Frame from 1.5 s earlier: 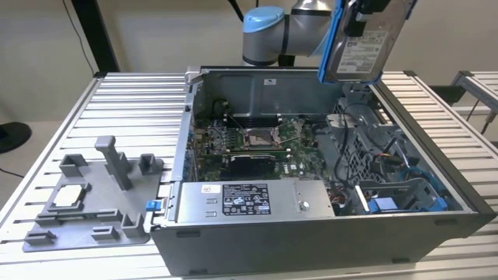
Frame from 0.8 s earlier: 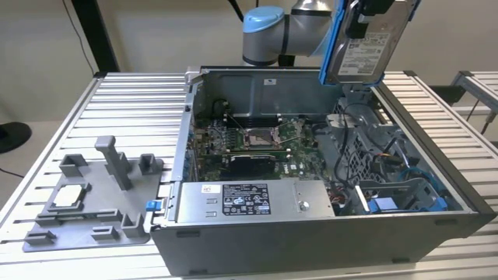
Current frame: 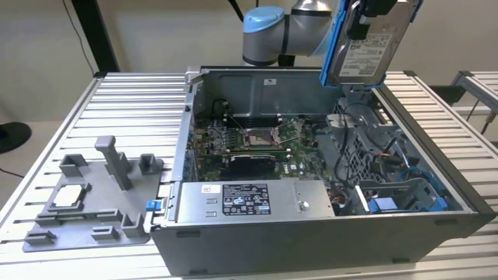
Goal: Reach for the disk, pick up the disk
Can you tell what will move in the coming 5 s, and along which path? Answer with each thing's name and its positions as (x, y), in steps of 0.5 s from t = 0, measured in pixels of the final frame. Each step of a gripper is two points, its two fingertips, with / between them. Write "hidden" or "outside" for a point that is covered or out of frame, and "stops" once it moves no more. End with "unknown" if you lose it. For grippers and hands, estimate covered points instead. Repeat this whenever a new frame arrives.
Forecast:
hard disk in blue caddy: (370, 35) (371, 35) (371, 36) (372, 36) (373, 37) (374, 39) (376, 41) (378, 43) (380, 45) stops
black robot gripper: (356, 39)/(354, 33) (357, 39)/(354, 34) (357, 40)/(355, 34) (358, 40)/(355, 35) (359, 41)/(356, 36) (360, 42)/(358, 37) (362, 45)/(359, 39) (364, 47)/(361, 41) (365, 49)/(363, 43) stops

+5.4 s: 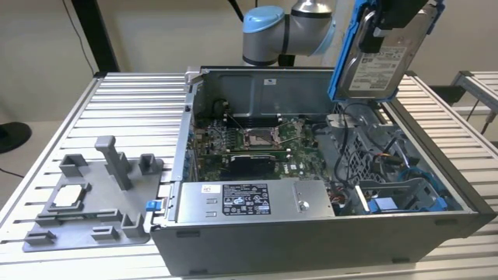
hard disk in blue caddy: (384, 48) (385, 48) (385, 49) (385, 50) (385, 50) (386, 51) (386, 51) (387, 52) (390, 53) (393, 55) (397, 57)
black robot gripper: (369, 52)/(366, 47) (370, 53)/(367, 47) (370, 53)/(368, 48) (370, 54)/(368, 48) (370, 54)/(368, 49) (370, 55)/(368, 49) (371, 55)/(368, 50) (371, 56)/(369, 51) (373, 57)/(371, 52) (377, 59)/(374, 53) (381, 61)/(377, 55)

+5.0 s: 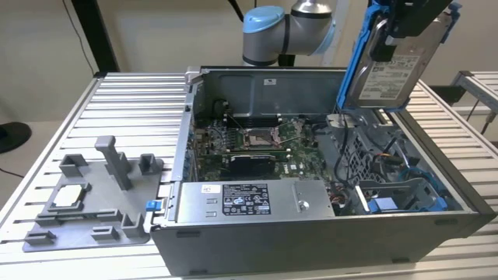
hard disk in blue caddy: (397, 57) (403, 60) (409, 64) (416, 68) (423, 73) (431, 79) (440, 87) (446, 93) (452, 99) (458, 105) (461, 108)
black robot gripper: (381, 61)/(377, 55) (387, 65)/(384, 60) (393, 70)/(390, 64) (400, 75)/(397, 68) (407, 80)/(403, 73) (415, 87)/(411, 80) (423, 96)/(419, 89) (429, 102)/(425, 95) (435, 109)/(431, 101) (441, 115)/(437, 107) (443, 118)/(438, 110)

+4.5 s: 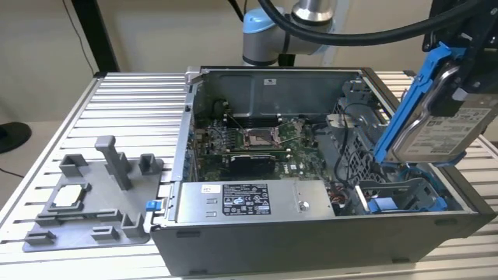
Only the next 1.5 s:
hard disk in blue caddy: (458, 105) (461, 108) (463, 111) (465, 114)
black robot gripper: (441, 115)/(437, 107) (443, 118)/(438, 110) (445, 121)/(440, 114) (447, 125)/(442, 117)

